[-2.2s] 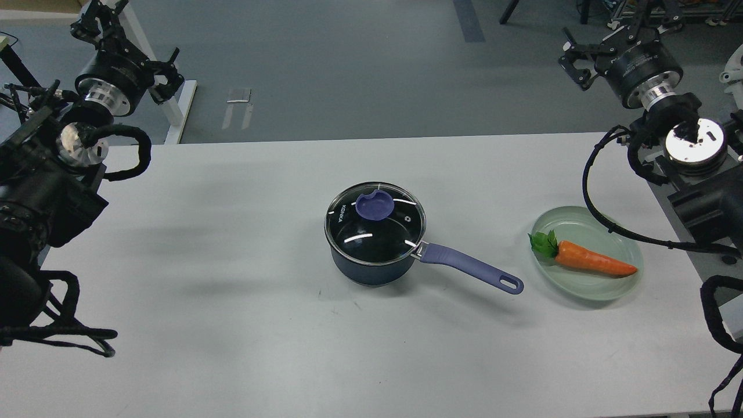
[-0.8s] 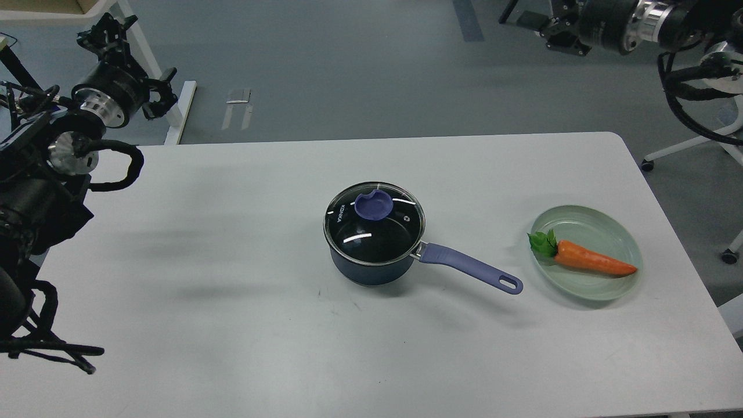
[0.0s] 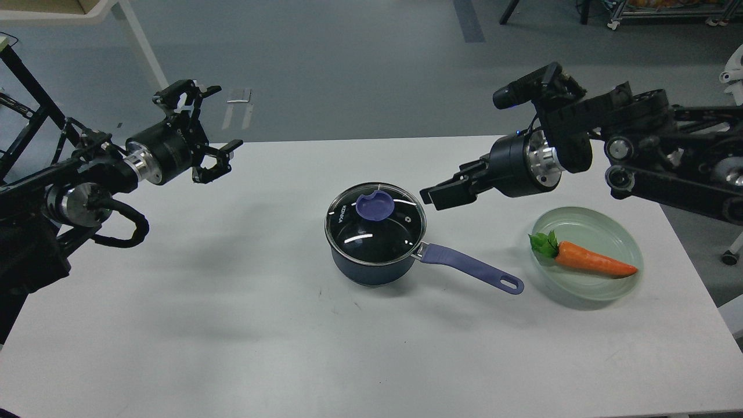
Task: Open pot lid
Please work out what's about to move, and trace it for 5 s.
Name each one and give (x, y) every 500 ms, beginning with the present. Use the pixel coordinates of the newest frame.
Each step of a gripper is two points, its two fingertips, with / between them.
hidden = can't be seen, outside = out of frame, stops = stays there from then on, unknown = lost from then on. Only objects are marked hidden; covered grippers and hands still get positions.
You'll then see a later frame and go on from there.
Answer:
glass lid with purple knob: (375, 222) (375, 222) (375, 222) (378, 217) (381, 212) (378, 216) (375, 218) (370, 221) (363, 224) (362, 221) (319, 206)
robot's left gripper: (220, 91)/(240, 140) (265, 89)/(275, 139) (274, 72)/(287, 124) (272, 76)/(283, 127) (294, 66)/(293, 115) (393, 96)/(359, 102) (403, 199)/(375, 163) (396, 215)/(371, 178) (388, 221)/(366, 189) (383, 215)/(370, 197) (340, 175)/(327, 159)
robot's right gripper: (420, 198)/(457, 175) (456, 276)/(481, 245) (452, 274)/(466, 256) (460, 276)/(468, 266) (459, 266)/(465, 260) (458, 274)/(463, 267) (456, 275)/(461, 269) (453, 276)/(458, 269) (447, 278)/(452, 271) (450, 278)/(454, 271) (454, 278)/(459, 272)

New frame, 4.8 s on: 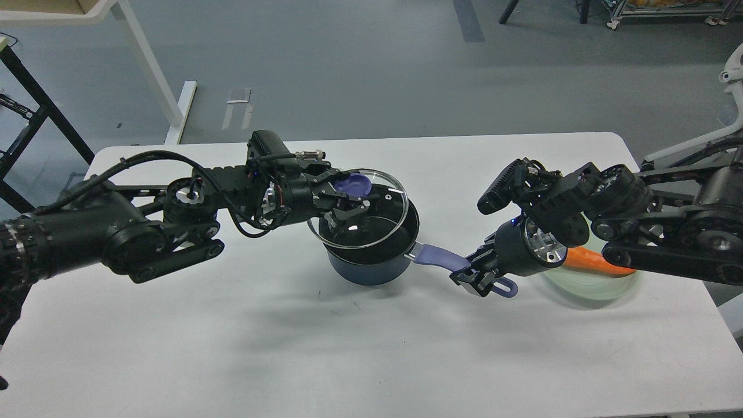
glass lid with purple knob: (359, 208) (253, 202) (209, 233) (212, 236) (212, 240) (211, 246) stops
robot's left gripper: (375, 196)/(361, 180) (266, 198)/(251, 184) (225, 222)/(210, 210) (229, 226)/(212, 213) (231, 231)/(209, 214) (231, 240)/(204, 220) (240, 225)/(210, 206) (218, 142)/(185, 149) (197, 53)/(187, 90) (193, 37)/(211, 85) (186, 39)/(223, 83)
robot's right gripper: (453, 277)/(458, 271) (458, 276)/(463, 270) (459, 276)/(464, 270) (459, 280)/(464, 274) (458, 281)/(463, 275) (457, 283)/(463, 275) (454, 290)/(473, 266) (456, 253)/(487, 222) (493, 71)/(523, 94) outside/(571, 36) outside/(583, 36)

